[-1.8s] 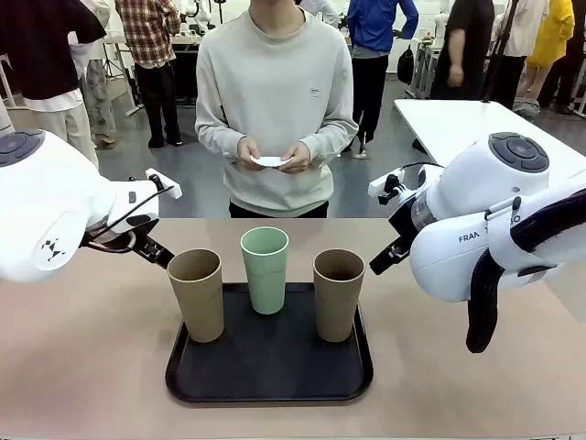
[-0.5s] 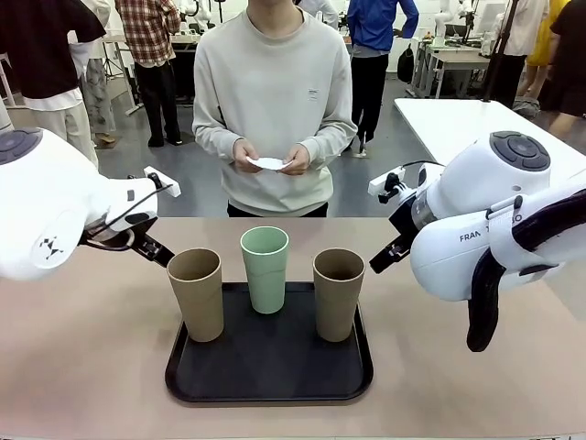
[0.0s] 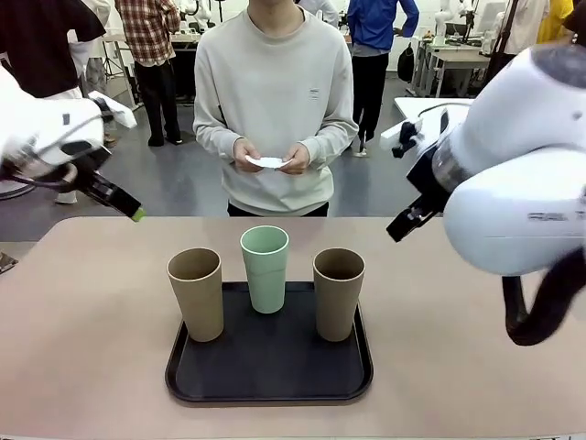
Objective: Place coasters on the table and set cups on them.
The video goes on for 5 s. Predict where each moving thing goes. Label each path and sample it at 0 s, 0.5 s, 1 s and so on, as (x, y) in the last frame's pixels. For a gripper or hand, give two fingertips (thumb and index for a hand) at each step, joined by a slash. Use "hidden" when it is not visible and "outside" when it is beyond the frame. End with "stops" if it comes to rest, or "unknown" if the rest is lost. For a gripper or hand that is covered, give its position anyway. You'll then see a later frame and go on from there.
white paper coaster: (266, 162) (266, 161) (266, 160) (266, 159) (266, 159) (266, 160) (263, 165) (257, 172) (227, 178) (170, 205) (133, 232)
hand on the left: (258, 158)/(262, 167) (262, 158)/(265, 166) (264, 157)/(266, 165) (264, 157)/(266, 165) (265, 157)/(267, 165) (263, 157)/(266, 165) (250, 160)/(258, 169) (241, 169)/(250, 178) (217, 175)/(223, 186) (164, 196)/(159, 200) (136, 213)/(128, 213)
hand on the right: (284, 159)/(279, 169) (283, 158)/(279, 167) (281, 157)/(278, 166) (280, 157)/(277, 165) (279, 158)/(276, 165) (279, 158)/(276, 166) (282, 162)/(276, 171) (285, 166)/(273, 174) (281, 165)/(268, 172) (284, 164)/(269, 172) (288, 163)/(274, 170)
robot's left gripper: (136, 221)/(102, 200) (69, 283)/(36, 256) (76, 256)/(51, 244) (22, 216)/(39, 245) outside outside/(1, 258) stops
robot's right gripper: (435, 214)/(399, 239) (506, 265)/(468, 301) (521, 258)/(482, 264) (546, 277)/(537, 240) outside/(584, 229) outside stops

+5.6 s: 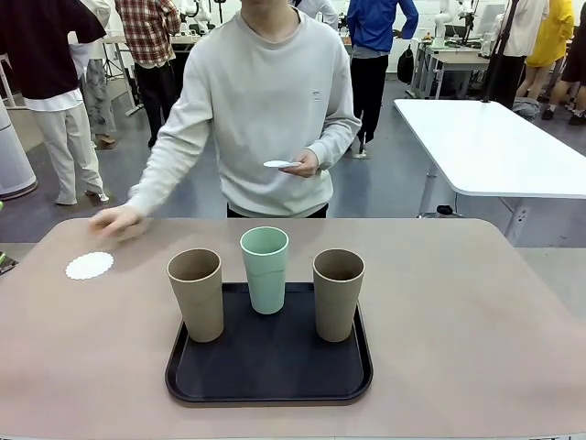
white paper coaster: (283, 164) (285, 172) (266, 176) (257, 175) (267, 175) (274, 175) stops
white paper coaster: (281, 164) (283, 170) (266, 175) (257, 174) (267, 174) (274, 175) stops
hand on the left: (103, 234)/(90, 229) (276, 167)/(283, 179) (260, 174)/(263, 181) (252, 173)/(254, 180) (261, 174)/(263, 180) (268, 175)/(271, 181) stops
hand on the right: (294, 161)/(280, 169) (295, 170)/(286, 177) (273, 175)/(266, 181) (264, 174)/(259, 181) (273, 174)/(268, 181) (280, 175)/(276, 181) stops
robot's left gripper: outside/(1, 260) outside/(1, 260) outside/(1, 260) outside/(0, 254) (22, 237)/(30, 225) (57, 241)/(58, 208) (62, 232)/(66, 200) (119, 244)/(129, 213) (116, 278)/(135, 247) (135, 290)/(148, 259) (134, 292)/(148, 260)

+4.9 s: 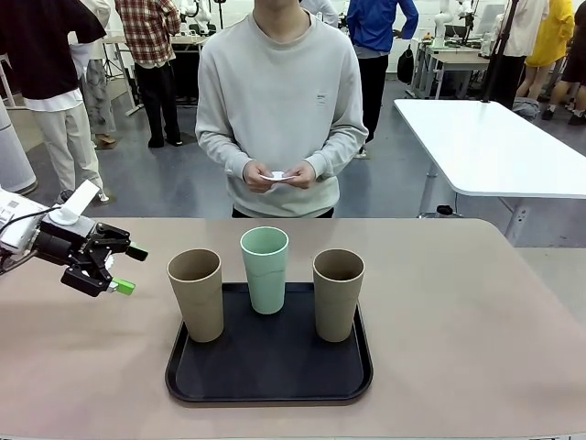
brown plastic cup: (197, 294) (197, 294) (197, 294) (197, 294) (197, 294) (197, 294) (198, 295) (200, 295) (201, 294) (187, 260) (164, 224)
robot's left gripper: (134, 291)/(148, 259) (134, 293)/(148, 261) (138, 303)/(157, 271) (150, 304)/(167, 270) (169, 301)/(183, 268) (180, 313)/(195, 280) (188, 322)/(204, 289) (200, 329)/(217, 295) (212, 320)/(218, 308) (195, 298)/(209, 270) (164, 239)/(177, 212)

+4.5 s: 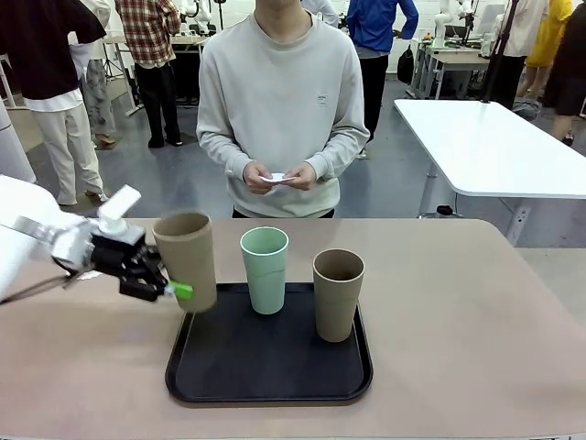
brown plastic cup: (187, 260) (164, 224) (130, 191) (81, 168) (49, 158) (47, 160) (47, 161) (54, 170) (59, 193) (65, 215) (72, 225)
robot's left gripper: (195, 298)/(209, 270) (164, 239)/(177, 212) (157, 238)/(170, 211) (84, 187)/(87, 168) (66, 183)/(65, 168) (67, 184)/(65, 169) (67, 186)/(64, 171) (71, 192)/(70, 177) (75, 221)/(79, 203) (80, 242)/(85, 224) (84, 249)/(90, 231)

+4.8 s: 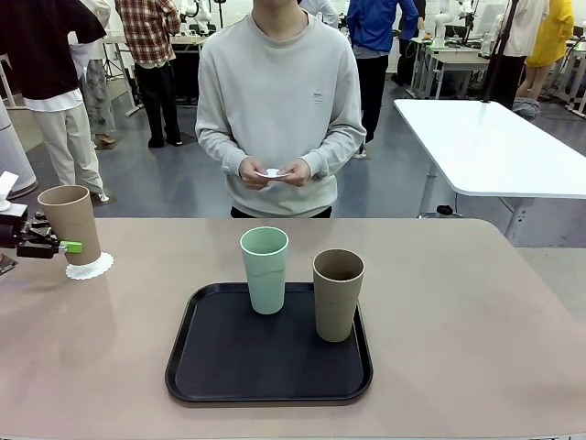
brown plastic cup: (71, 224) (73, 228) (75, 231) stops
robot's left gripper: (83, 248)/(89, 230) (86, 253)/(92, 235) (86, 254)/(93, 237) (87, 257)/(94, 239) (87, 258)/(94, 240) (84, 261)/(93, 241) (82, 264)/(91, 243) (74, 272)/(86, 250) (63, 271)/(75, 249) (9, 238)/(10, 212) outside

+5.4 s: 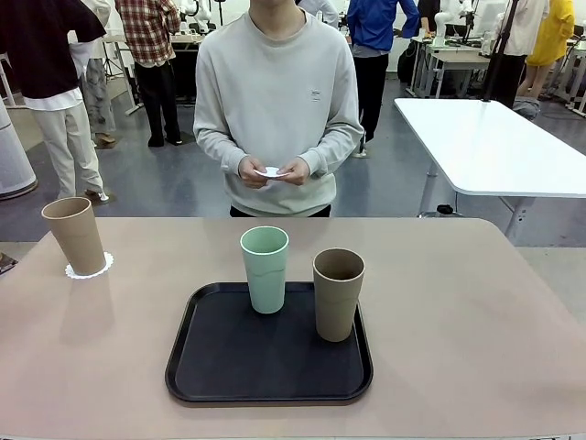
white paper coaster: (273, 173) (273, 173) (273, 174) (273, 175) (273, 175) (273, 175) (273, 175) (273, 175) (279, 176) (292, 179) (363, 207)
hand on the right: (278, 171)/(275, 178) (278, 171)/(275, 178) (278, 173)/(275, 180) (278, 174)/(275, 180) (278, 174)/(275, 180) (278, 174)/(275, 181) (278, 174)/(275, 181) (279, 174)/(276, 181) (286, 175)/(282, 183) (303, 178)/(298, 185) (372, 202)/(373, 210)

